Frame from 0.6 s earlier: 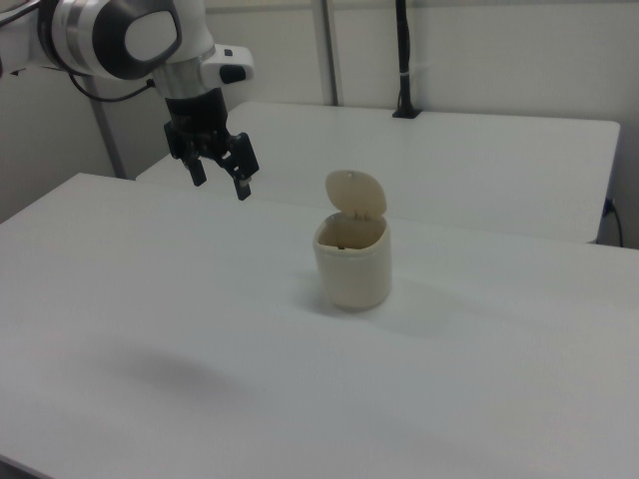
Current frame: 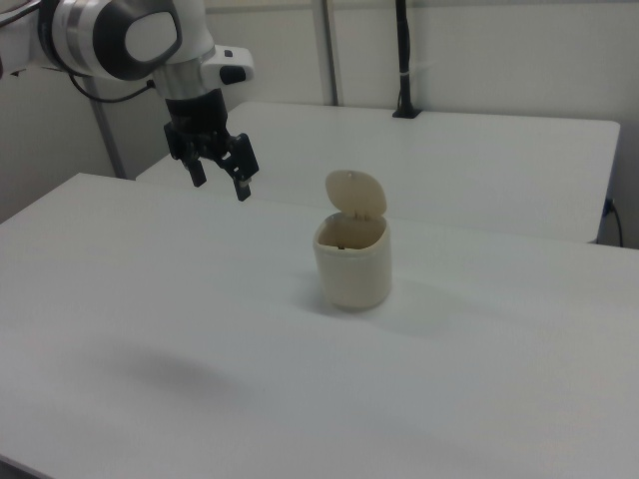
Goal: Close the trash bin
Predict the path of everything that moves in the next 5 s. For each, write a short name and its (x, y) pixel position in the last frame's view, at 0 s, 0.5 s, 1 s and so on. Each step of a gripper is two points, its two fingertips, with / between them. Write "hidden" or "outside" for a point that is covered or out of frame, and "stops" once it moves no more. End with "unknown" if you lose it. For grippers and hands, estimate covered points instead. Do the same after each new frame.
gripper: (245, 197)/(204, 185) (245, 197)/(204, 185) (243, 200)/(207, 185) (252, 192)/(237, 164) (297, 180)/(289, 148) (335, 145)/(336, 115) (355, 135)/(355, 135) (357, 146)/(357, 146) (358, 164)/(358, 163) (358, 178)/(358, 178) (354, 195)/(354, 195)

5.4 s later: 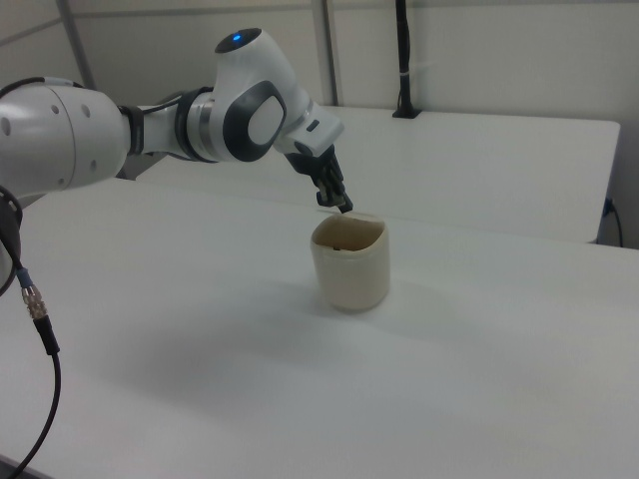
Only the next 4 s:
gripper: (349, 209)/(349, 208) (346, 225)/(346, 225) (343, 236)/(343, 236) (343, 239)/(343, 239) (343, 233)/(343, 233) (298, 196)/(297, 194) (225, 195)/(215, 184) (222, 194)/(181, 185) (228, 182)/(186, 173)

